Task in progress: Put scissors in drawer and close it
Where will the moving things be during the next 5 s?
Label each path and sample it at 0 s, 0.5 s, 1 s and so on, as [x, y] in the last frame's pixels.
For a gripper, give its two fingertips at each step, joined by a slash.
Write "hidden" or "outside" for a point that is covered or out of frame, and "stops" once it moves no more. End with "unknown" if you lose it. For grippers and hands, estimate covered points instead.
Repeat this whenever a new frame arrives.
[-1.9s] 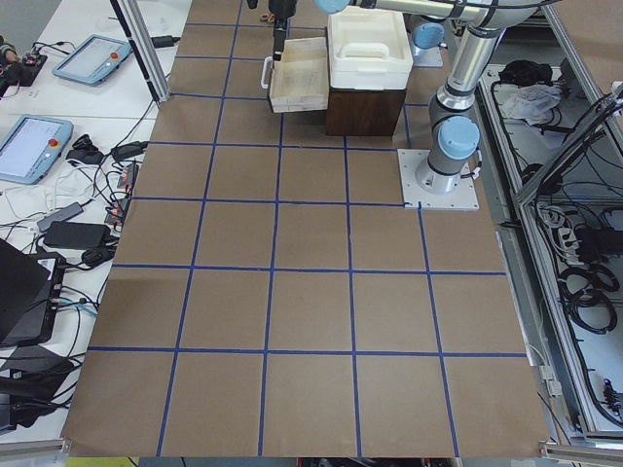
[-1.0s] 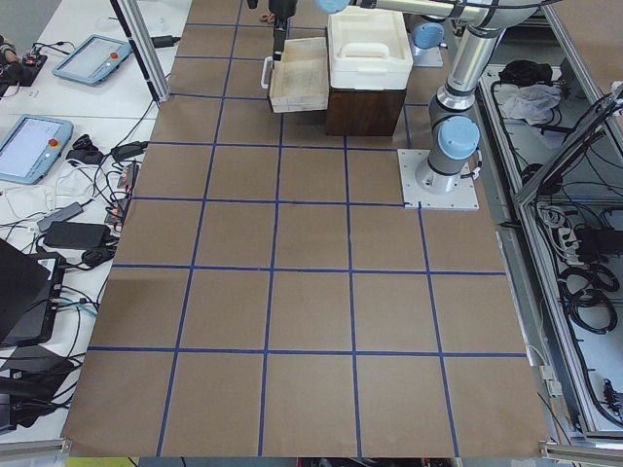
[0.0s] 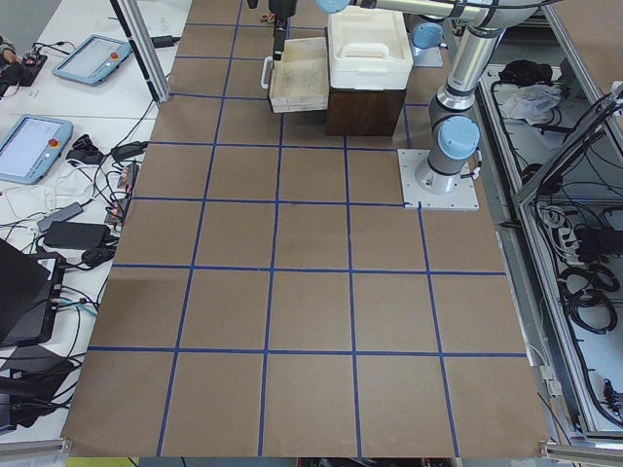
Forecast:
robot's right gripper: outside outside outside outside outside outside outside outside [283, 2]/[265, 2] [284, 7]/[266, 7] [283, 10]/[268, 10]

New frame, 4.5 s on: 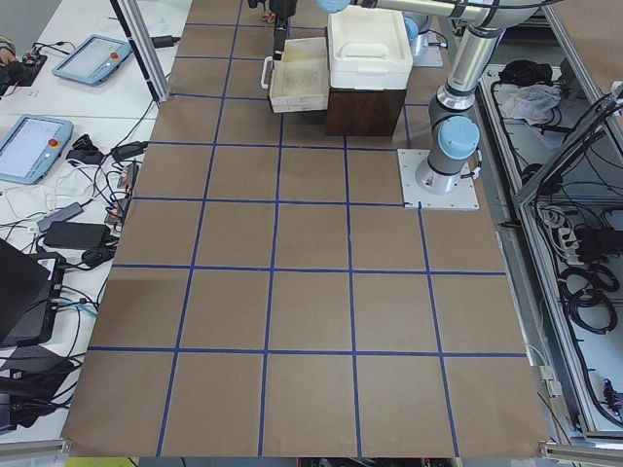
orange-handled scissors: [268, 18] hidden hidden hidden hidden hidden hidden [287, 20] [293, 36] [300, 56] [301, 68]
robot's right gripper: [284, 7]/[266, 7] [283, 10]/[268, 10] [278, 11]/[272, 11] [274, 5]/[272, 5] outside outside [283, 3]/[280, 3] [292, 22]/[289, 21] [304, 43]/[301, 43] [308, 55]/[305, 55] [308, 63]/[304, 63]

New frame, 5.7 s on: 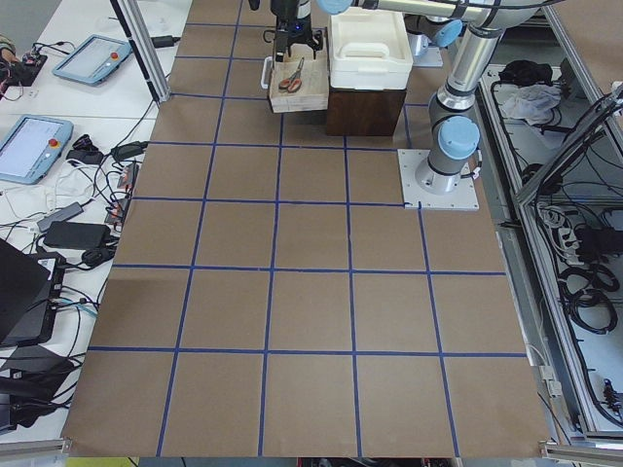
robot's left gripper: [279, 62]/[280, 43] [279, 62]/[280, 43] [279, 62]/[280, 43] [280, 64]/[280, 45] [278, 66]/[279, 47] [279, 83]/[280, 65] [277, 99]/[278, 81] [265, 92]/[266, 75] [255, 87]/[253, 70] [250, 84]/[247, 68] [253, 88]/[251, 73]
robot's right gripper: [315, 58]/[295, 57] [306, 34]/[285, 25] outside outside outside outside stops

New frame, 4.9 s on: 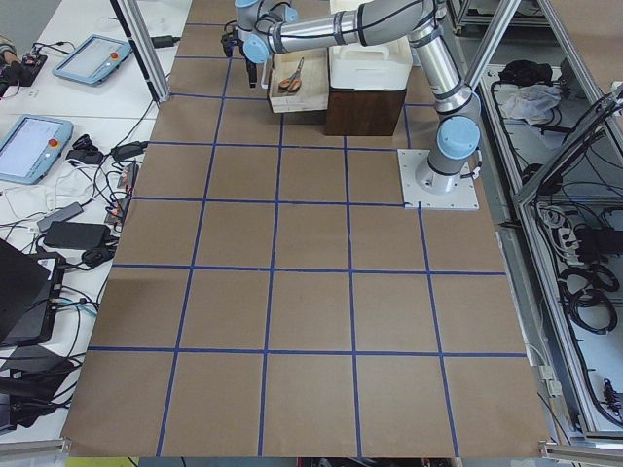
orange-handled scissors: [293, 78] [293, 78] [293, 78] [294, 78] [298, 78] [302, 78] [309, 78] hidden hidden hidden hidden
wooden drawer with white handle: [298, 75] [298, 75] [298, 75] [299, 75] [304, 74] [309, 74] [317, 73] [328, 73] [341, 72] [353, 72] [353, 72]
robot's left gripper: [252, 87]/[250, 71] [256, 94]/[255, 79] [257, 96]/[258, 82] [261, 94]/[262, 79] [265, 89]/[266, 74] [269, 84]/[270, 69] [278, 79]/[279, 65] [290, 81]/[290, 67] [305, 79]/[305, 65] [315, 81]/[316, 68] [307, 79]/[307, 65]

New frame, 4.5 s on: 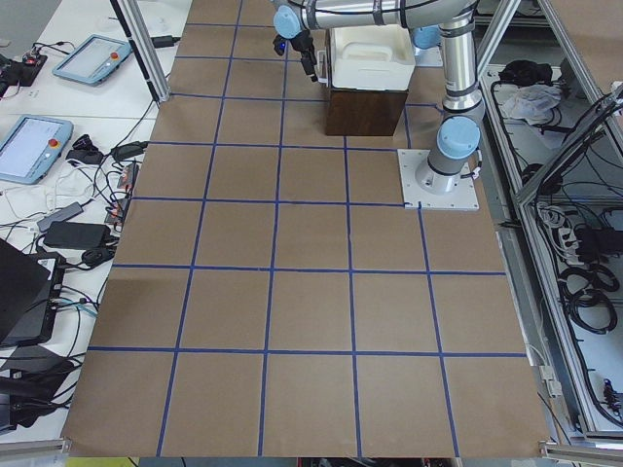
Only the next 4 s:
robot's left gripper: [316, 81]/[316, 68] [307, 79]/[307, 65] [297, 69]/[297, 53] [302, 36]/[303, 19] [307, 32]/[306, 14] [301, 49]/[299, 29] [304, 60]/[305, 41] [299, 61]/[300, 41] [283, 55]/[285, 36]

